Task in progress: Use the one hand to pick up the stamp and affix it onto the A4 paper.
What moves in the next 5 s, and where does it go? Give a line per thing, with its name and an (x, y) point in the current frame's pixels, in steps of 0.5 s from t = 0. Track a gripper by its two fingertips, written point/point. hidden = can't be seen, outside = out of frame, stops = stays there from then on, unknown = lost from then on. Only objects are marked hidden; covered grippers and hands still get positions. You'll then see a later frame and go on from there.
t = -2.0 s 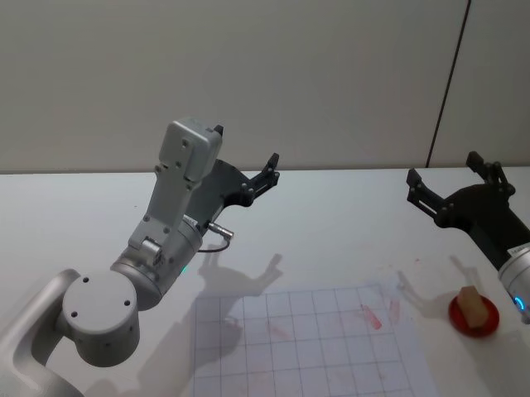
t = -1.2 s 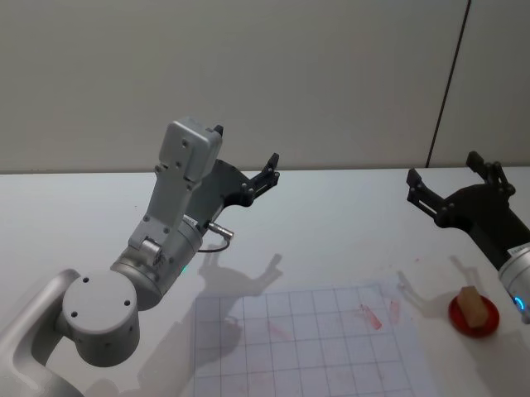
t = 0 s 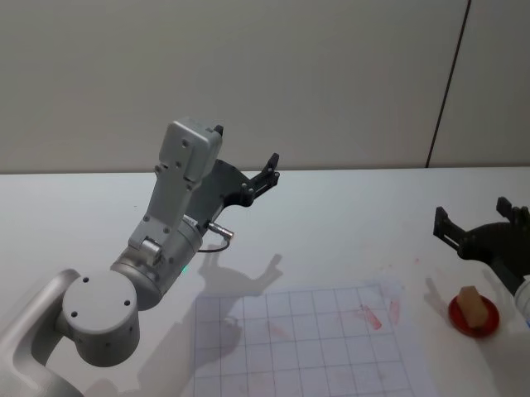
robot's right gripper: (439, 215)/(496, 205) (443, 246)/(500, 237) (442, 272)/(499, 263) (436, 291)/(491, 280) (448, 301)/(487, 293) (464, 303)/(478, 300) (463, 296)/(476, 293) (469, 293)/(482, 291) (471, 302)/(485, 300) (469, 309)/(482, 307) (469, 311)/(481, 309)

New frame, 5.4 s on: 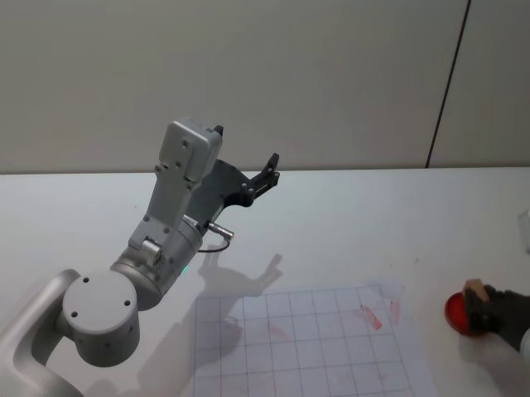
wooden stamp: (477, 299) (449, 273) (410, 277) (388, 295) (385, 305) (386, 308) (385, 306) (387, 271) (422, 271) (443, 284) (464, 296)
robot's right gripper: (468, 296)/(481, 293) (451, 263)/(464, 260) (398, 277)/(410, 273) (379, 301)/(390, 296) (380, 310)/(391, 305) (379, 321)/(390, 316) (377, 319)/(387, 314) (377, 278)/(388, 273) (411, 279)/(423, 274) (450, 306)/(462, 302) (462, 301)/(475, 297)

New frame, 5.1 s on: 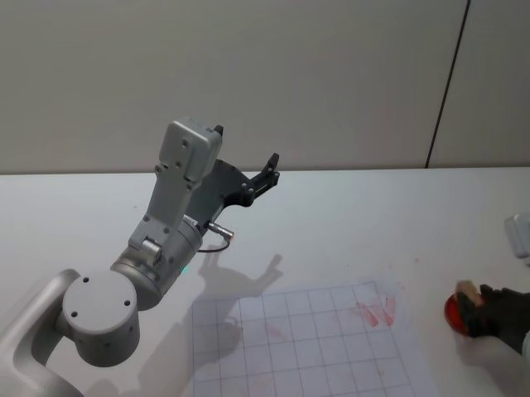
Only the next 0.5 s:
robot's right gripper: (461, 299)/(478, 294) (458, 295)/(501, 282)

